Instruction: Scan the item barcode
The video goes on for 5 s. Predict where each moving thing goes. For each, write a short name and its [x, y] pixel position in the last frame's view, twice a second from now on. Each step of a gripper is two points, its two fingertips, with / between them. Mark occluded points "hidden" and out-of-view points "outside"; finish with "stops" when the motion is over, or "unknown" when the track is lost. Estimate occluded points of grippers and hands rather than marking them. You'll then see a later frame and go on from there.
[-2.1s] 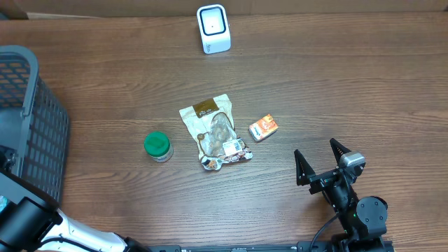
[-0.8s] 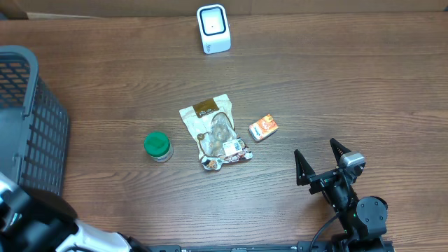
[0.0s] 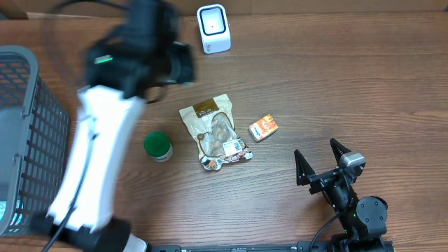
long teal wrapped packet: [2, 209] [2, 209] [2, 209] [2, 209] [2, 209] [2, 209] hidden hidden hidden hidden [21, 185]
robot's left gripper: [194, 70]/[194, 70] [251, 112]/[251, 112] [232, 111]/[261, 118] [132, 71]/[177, 64] outside outside outside/[13, 180] outside/[4, 198] [5, 219]/[7, 214] [14, 197]/[14, 197] outside

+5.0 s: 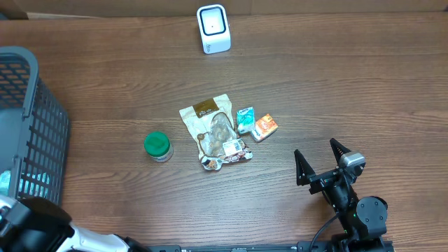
long teal wrapped packet: [21, 185] [21, 185] [21, 185] [21, 186] [22, 188] [23, 190] [24, 190] [24, 192] [24, 192] [10, 141] [60, 92]
robot's left gripper: outside outside/[11, 159] [18, 200]/[31, 177] [16, 198]/[27, 178] [24, 190]/[24, 190] [9, 186]/[9, 186] outside/[12, 170] [13, 201]/[22, 186] [20, 196]/[21, 195] outside [52, 57]/[52, 57]

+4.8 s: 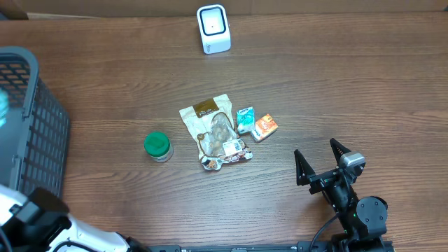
long teal wrapped packet: [1, 108] [129, 74] [180, 111] [186, 126] [178, 131] stops
robot's left gripper: outside [128, 56]/[128, 56] [180, 100]/[181, 100] [180, 113]/[190, 112] [175, 120]/[187, 119] [99, 70]/[135, 58] outside/[6, 77] outside/[24, 87] stops

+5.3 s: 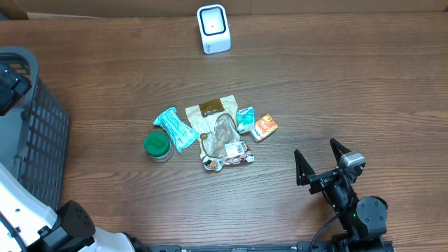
small orange tissue pack: [265, 127] [265, 127] [265, 127] [265, 127] [265, 127] [265, 127] [265, 127] [265, 127] [264, 128] [262, 129] [272, 136]
robot's right gripper: [297, 153]/[330, 141] [297, 153]/[330, 141] [297, 153]/[330, 141] [292, 157]/[322, 144] [296, 167]/[326, 153] [289, 143]/[319, 140] [276, 121]/[295, 125] [277, 130]/[283, 133] [260, 129]/[260, 129] [253, 133]/[253, 133] [263, 132]/[275, 134]

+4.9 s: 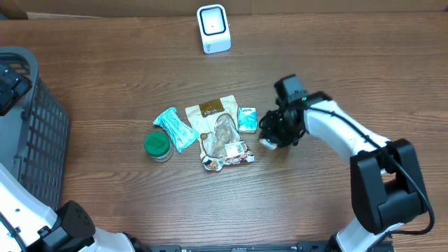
small orange tissue pack: [272, 137] [272, 136] [272, 137] [286, 141] [286, 141] [291, 140] [298, 136] stops
robot's right gripper: [261, 136]/[270, 139] [264, 118]/[265, 118] [264, 138]/[264, 138] [282, 140]/[282, 140] [264, 135]/[271, 135] [267, 145]/[280, 146] [275, 139]/[290, 140] [298, 128]/[319, 132] [300, 137]/[316, 142] [305, 140]/[309, 142] [303, 140]/[309, 144]

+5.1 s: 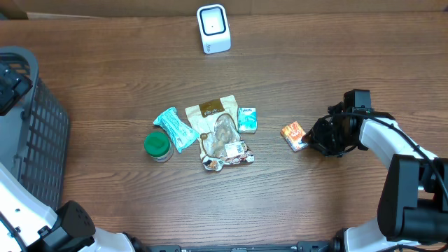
small orange tissue pack: [295, 137] [294, 135] [286, 138] [274, 108] [276, 90] [277, 88] [256, 110] [253, 66] [238, 14] [216, 16] [209, 22]
robot's right gripper: [303, 140]/[310, 144] [304, 140]/[304, 141] [295, 142]/[295, 142] [284, 115]/[284, 116] [285, 102]/[285, 102] [285, 100]/[285, 100] [258, 123]/[258, 123] [268, 77]/[268, 77] [250, 14]/[250, 14] [229, 24]/[230, 24] [223, 31]/[223, 31]

